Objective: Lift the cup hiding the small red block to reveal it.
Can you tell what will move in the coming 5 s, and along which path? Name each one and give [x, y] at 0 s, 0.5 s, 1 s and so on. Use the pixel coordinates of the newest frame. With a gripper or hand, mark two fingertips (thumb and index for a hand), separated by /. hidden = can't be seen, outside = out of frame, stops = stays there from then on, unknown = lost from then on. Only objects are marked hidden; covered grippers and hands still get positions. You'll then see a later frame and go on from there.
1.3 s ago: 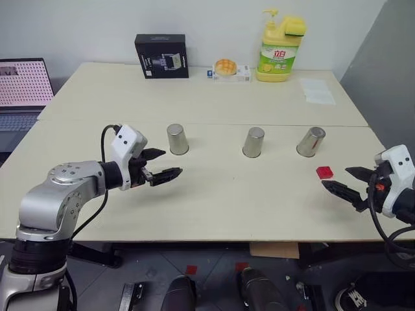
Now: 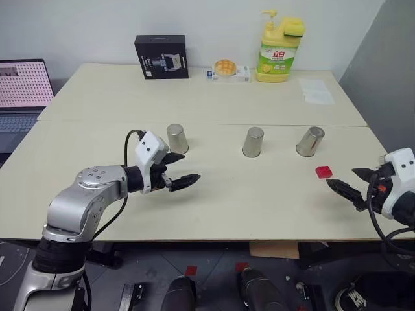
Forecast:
steel cup: [311, 142] [311, 142] [317, 139] [328, 147] [286, 144] [263, 142] [261, 142] [260, 141] [261, 142] [265, 143] [270, 144]
steel cup: [254, 143] [254, 143] [254, 143] [254, 143] [297, 143] [312, 142] [305, 141] [303, 141] [303, 141] hidden hidden
left gripper: [185, 156]/[201, 176] [183, 164]/[198, 185] [182, 162]/[197, 183] [182, 158]/[196, 179] [180, 157]/[195, 178] [178, 158]/[193, 179] [182, 158]/[198, 180] [198, 158]/[214, 180] [208, 157]/[225, 180] [207, 155]/[224, 178] [205, 154]/[222, 176]
right gripper: [351, 170]/[326, 179] [346, 172]/[321, 182] [344, 173]/[319, 182] [344, 174]/[319, 184] [342, 172]/[318, 182] [337, 173]/[313, 183] [317, 170]/[294, 180] [284, 154]/[264, 163] [272, 139]/[255, 147] [277, 138]/[259, 145] [281, 138]/[263, 143]
hand on the left: outside outside [327, 143]/[307, 134] [336, 147]/[316, 143] [295, 147]/[273, 146] [276, 139]/[256, 135] [279, 132]/[262, 124] outside outside outside outside
hand on the right: outside outside outside [276, 135]/[257, 152] [310, 141]/[291, 146] [321, 145]/[302, 147] [351, 149]/[337, 154] [403, 153]/[400, 159] outside outside outside

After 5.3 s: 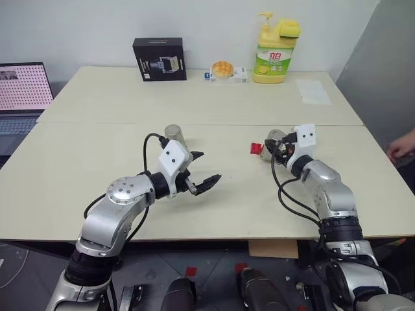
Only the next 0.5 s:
right gripper: [284, 137]/[265, 141] [287, 145]/[267, 150]

